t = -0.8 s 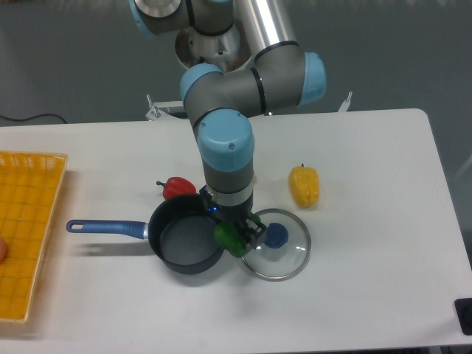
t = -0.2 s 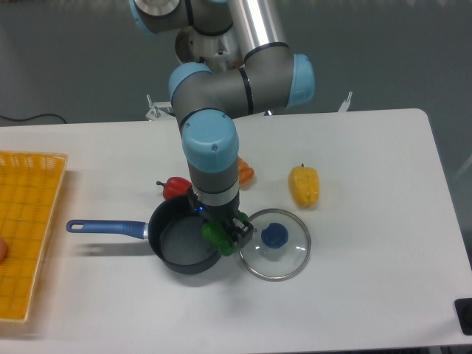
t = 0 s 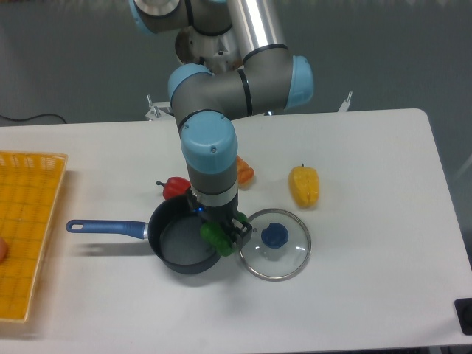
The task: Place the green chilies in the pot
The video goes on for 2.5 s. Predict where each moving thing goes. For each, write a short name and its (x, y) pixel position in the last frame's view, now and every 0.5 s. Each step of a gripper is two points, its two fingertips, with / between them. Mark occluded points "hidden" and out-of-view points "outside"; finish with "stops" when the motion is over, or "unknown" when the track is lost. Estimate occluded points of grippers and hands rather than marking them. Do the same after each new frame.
green pepper: (221, 235) (214, 237) (197, 233) (185, 228) stops
gripper: (227, 239)/(216, 230) (221, 240)/(208, 231) (201, 238)/(190, 229) (188, 234)/(178, 224) stops

